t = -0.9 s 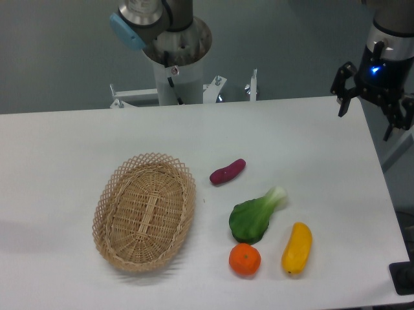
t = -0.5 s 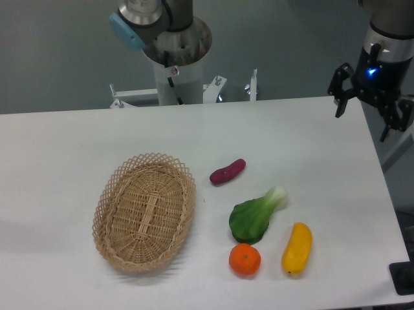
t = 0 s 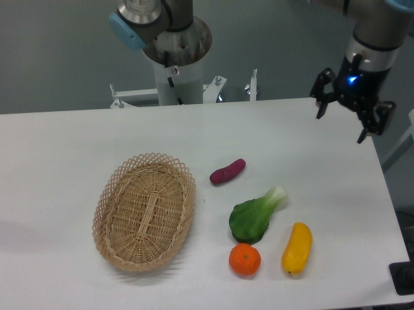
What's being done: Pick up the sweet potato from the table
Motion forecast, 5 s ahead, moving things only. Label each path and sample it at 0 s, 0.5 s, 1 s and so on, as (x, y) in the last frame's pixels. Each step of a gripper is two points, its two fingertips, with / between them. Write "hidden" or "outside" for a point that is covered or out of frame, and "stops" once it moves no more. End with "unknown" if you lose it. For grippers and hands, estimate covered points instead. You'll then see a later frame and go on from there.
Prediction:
purple sweet potato: (228, 172) (228, 172) (228, 172) (228, 172) (228, 172) (230, 176) (242, 179) (259, 185) (273, 193) (274, 195) (276, 197)
gripper: (361, 138)/(323, 116) (305, 162)/(273, 141) (265, 171)/(240, 151) (245, 174)/(222, 155) (242, 179)/(221, 159) (238, 177)/(233, 172) (251, 179)/(246, 175) (268, 178)/(262, 174) (289, 195)/(281, 191) stops

